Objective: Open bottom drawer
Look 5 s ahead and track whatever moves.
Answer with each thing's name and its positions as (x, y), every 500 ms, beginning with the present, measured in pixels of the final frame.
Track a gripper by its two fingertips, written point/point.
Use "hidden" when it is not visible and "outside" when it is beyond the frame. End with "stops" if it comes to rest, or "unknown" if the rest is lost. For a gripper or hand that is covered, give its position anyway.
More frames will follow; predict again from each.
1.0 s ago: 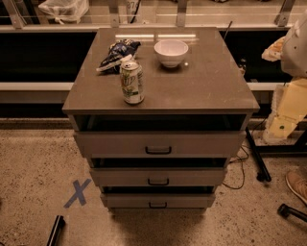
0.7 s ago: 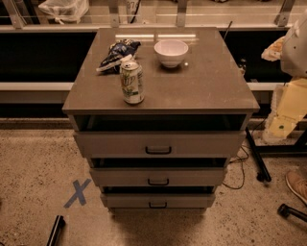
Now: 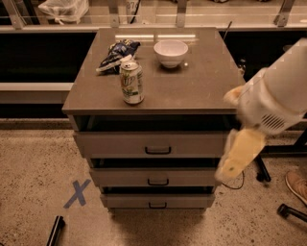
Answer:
white gripper with yellow fingers: (225, 98)/(220, 179) (193, 133)/(184, 214) (184, 138)/(178, 213) (182, 145)/(179, 212) (185, 164)/(182, 225) (189, 183)/(186, 238) (190, 191)/(188, 243) (193, 192)/(191, 241) (200, 193)/(197, 236) (200, 194)/(197, 238) (194, 194)/(192, 238)

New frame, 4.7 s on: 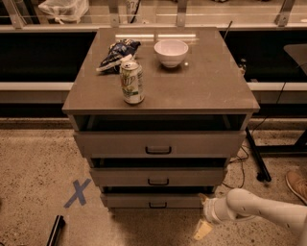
gray drawer with black handle: (158, 198) (158, 198) (158, 198) (158, 198) (158, 198) (158, 200) (157, 204) (157, 208) (156, 212) (156, 214) (156, 214)
white gripper with yellow fingers: (199, 195)/(196, 238) (192, 194)/(190, 238) (188, 191)/(188, 234) (190, 189)/(189, 227) (192, 190)/(189, 220) (193, 193)/(190, 218) (195, 201)/(192, 225) (196, 209)/(195, 232) (198, 209)/(198, 240) (199, 207)/(201, 244) (198, 208)/(202, 244)

